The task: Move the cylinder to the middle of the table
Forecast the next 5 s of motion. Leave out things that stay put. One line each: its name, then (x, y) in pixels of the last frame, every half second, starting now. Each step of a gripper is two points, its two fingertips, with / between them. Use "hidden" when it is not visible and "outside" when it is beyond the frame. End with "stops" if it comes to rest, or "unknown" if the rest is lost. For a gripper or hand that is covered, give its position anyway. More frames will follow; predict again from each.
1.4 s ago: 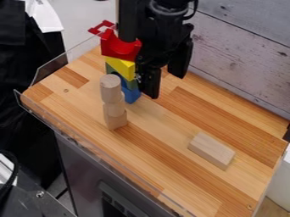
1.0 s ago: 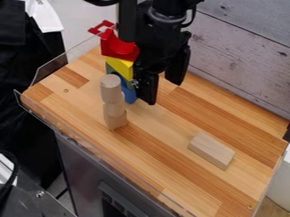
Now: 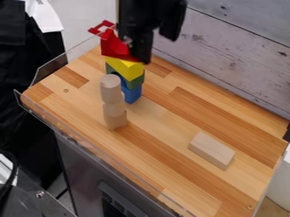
wooden cylinder: (111, 88) (111, 88) (111, 88) (111, 88) (111, 88) (111, 88) (111, 88) (112, 87) (113, 86) (130, 89) (147, 91)
black robot gripper: (143, 61)/(170, 38) (128, 74)/(157, 52) (118, 74)/(147, 53) (121, 75)/(150, 53) (113, 83)/(140, 60) (104, 90)/(131, 67) (100, 95)/(124, 72) (102, 94)/(121, 76) (104, 94)/(118, 80) (120, 97)/(135, 83) (135, 100)/(151, 85)

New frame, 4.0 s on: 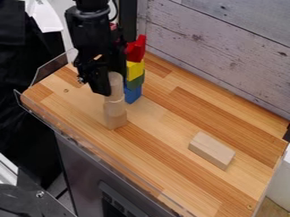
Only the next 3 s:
wooden cylinder: (113, 86) (130, 89) (147, 91) (159, 106) (168, 129) (174, 129) (174, 130)
black robot gripper: (104, 94)/(118, 80) (120, 97)/(135, 83) (135, 100)/(151, 85) (148, 114)/(164, 100) (158, 136)/(173, 121) (162, 139)/(181, 123) (160, 127)/(183, 106)

